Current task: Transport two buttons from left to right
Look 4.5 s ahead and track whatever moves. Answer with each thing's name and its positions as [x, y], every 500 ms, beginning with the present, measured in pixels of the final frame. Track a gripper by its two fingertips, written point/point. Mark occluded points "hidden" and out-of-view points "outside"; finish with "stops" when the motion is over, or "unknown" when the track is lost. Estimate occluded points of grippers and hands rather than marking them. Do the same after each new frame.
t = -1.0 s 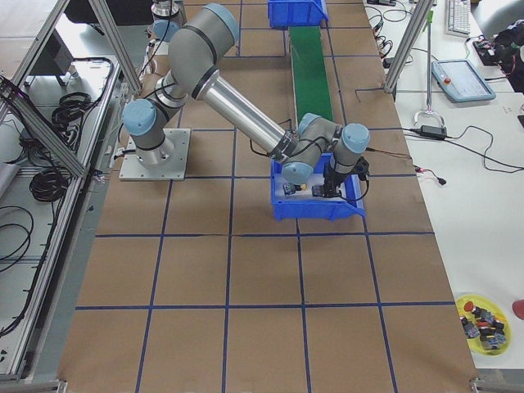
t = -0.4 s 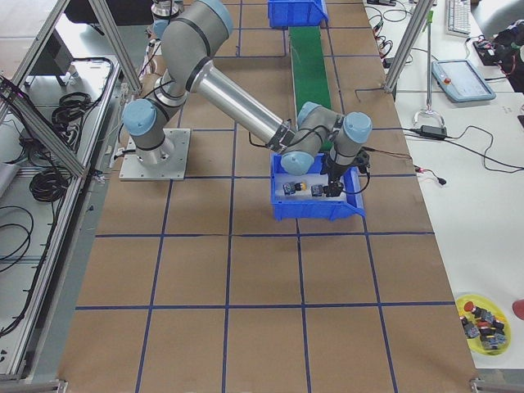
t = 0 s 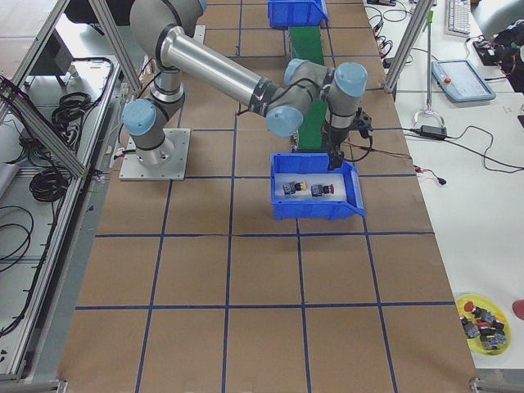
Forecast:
robot's right gripper: [324, 149]/[331, 170] [322, 97]/[329, 116] [293, 55]/[299, 73] [270, 49]/[271, 66] [272, 48]/[272, 65] [276, 48]/[276, 65] stops

